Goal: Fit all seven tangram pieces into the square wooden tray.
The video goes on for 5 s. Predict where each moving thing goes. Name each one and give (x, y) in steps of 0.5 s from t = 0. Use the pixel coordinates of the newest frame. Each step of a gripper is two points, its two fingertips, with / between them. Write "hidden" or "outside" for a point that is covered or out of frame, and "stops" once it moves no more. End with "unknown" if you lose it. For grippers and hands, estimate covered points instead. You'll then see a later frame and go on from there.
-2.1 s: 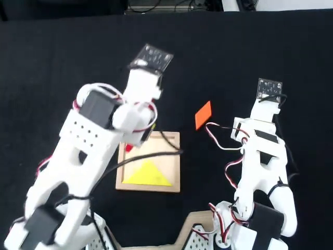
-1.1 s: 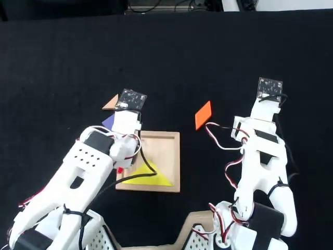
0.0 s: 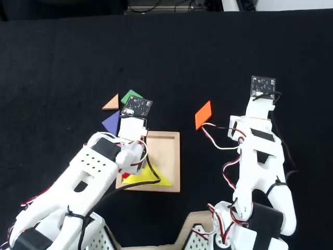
red large triangle: (130, 155) (129, 154) (128, 152) (128, 151) (128, 151) (128, 151) (129, 151) (136, 151) (137, 151) (136, 154) (134, 157)
left gripper: (131, 161)/(140, 160) (126, 156)/(143, 155) (115, 142)/(130, 137) (108, 135)/(121, 131) (105, 145)/(112, 143) (120, 149)/(126, 147) (107, 150)/(113, 148) (119, 149)/(125, 147) (124, 142)/(130, 140) (132, 146)/(138, 145) (140, 150)/(147, 150)

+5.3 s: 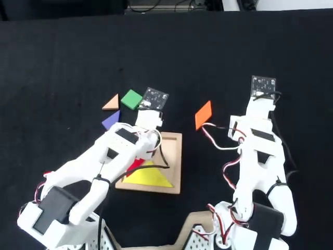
red large triangle: (133, 158) (133, 161) (132, 162) (132, 162) (132, 162) (133, 157) (134, 151) stops
yellow large triangle: (148, 176) (148, 176) (148, 177) (148, 177) (148, 177) (150, 171) (152, 164) stops
square wooden tray: (149, 162) (149, 162) (148, 162) (148, 162) (148, 162) (150, 158) (151, 151) stops
left gripper: (145, 153)/(151, 153) (128, 136)/(134, 135) (106, 135)/(113, 133) (78, 158)/(84, 156) stops
right gripper: (242, 139)/(249, 140) (230, 135)/(236, 136) (206, 137)/(212, 136) (164, 148)/(170, 144) (159, 141)/(164, 137) (159, 135)/(164, 132) (163, 123)/(169, 119) (194, 120)/(201, 116) (197, 110)/(207, 106) (190, 111)/(204, 106) (192, 119)/(208, 112)

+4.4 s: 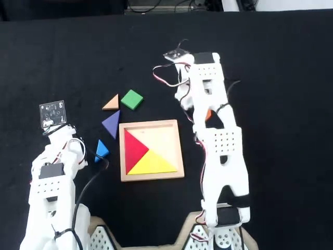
orange parallelogram: (205, 116) (206, 117) hidden hidden hidden (210, 115) (208, 117) (207, 117) (207, 113) (207, 110) (200, 115)
right gripper: (189, 110)/(203, 105) (192, 118)/(208, 111) (194, 123)/(209, 116) (196, 128)/(211, 120) (207, 124)/(217, 119) (208, 118)/(218, 114) (204, 120)/(215, 115) (201, 118)/(212, 114) (201, 113)/(212, 109) (201, 109)/(213, 105) (194, 113)/(206, 110)

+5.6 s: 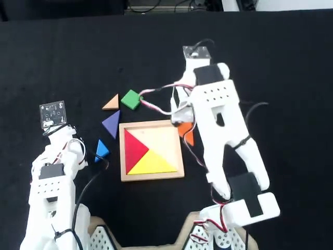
orange parallelogram: (185, 129) (175, 144) (173, 146) (170, 149) (169, 151) (170, 152) (170, 151) (169, 150) (169, 150) (169, 151) (171, 155)
right gripper: (179, 124)/(192, 123) (169, 140)/(181, 138) (166, 142)/(178, 140) (163, 144)/(176, 143) (161, 146)/(175, 144) (162, 147)/(175, 145) (160, 141)/(173, 138) (158, 133)/(169, 130) (156, 133)/(167, 129) (157, 136)/(168, 132) (160, 142)/(170, 138)

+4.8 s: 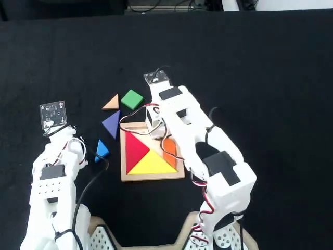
left gripper: (79, 160)/(85, 158) (79, 160)/(85, 158) (79, 160)/(85, 158) (79, 159)/(86, 154) (78, 156)/(89, 146) (75, 150)/(90, 140) (69, 140)/(86, 137) (80, 142)/(94, 151) (71, 123)/(90, 113) (102, 159)/(112, 174) (98, 139)/(107, 151)
right gripper: (159, 139)/(169, 135) (161, 143)/(172, 139) (161, 139)/(172, 135) (165, 131)/(176, 127) (177, 120)/(189, 117) (194, 121)/(206, 119) (219, 139)/(229, 139) (217, 142)/(228, 142) (217, 143)/(228, 143) (213, 146)/(224, 145) (211, 147)/(222, 146)

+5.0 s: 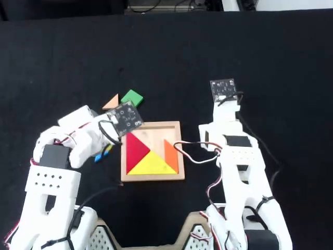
purple medium triangle: hidden (112, 124) (112, 124) (112, 124) (107, 122) (101, 119) (100, 119) (100, 119) (101, 120) (104, 124) (106, 128)
left gripper: (98, 139)/(107, 151) (96, 123)/(108, 134) (107, 117)/(119, 122) (109, 122)/(120, 125) (95, 121)/(105, 124) (77, 118)/(87, 120) (80, 109)/(91, 110) (87, 110)/(99, 108) (77, 113)/(89, 108) (60, 119)/(75, 114) (44, 126)/(60, 119)
right gripper: (211, 147)/(222, 146) (211, 148)/(222, 147) (211, 148)/(222, 147) (211, 148)/(222, 147) (211, 148)/(222, 147) (211, 148)/(222, 147) (207, 150)/(218, 148) (203, 151)/(214, 149) (197, 151)/(207, 148) (181, 148)/(192, 144) (166, 146)/(176, 139)

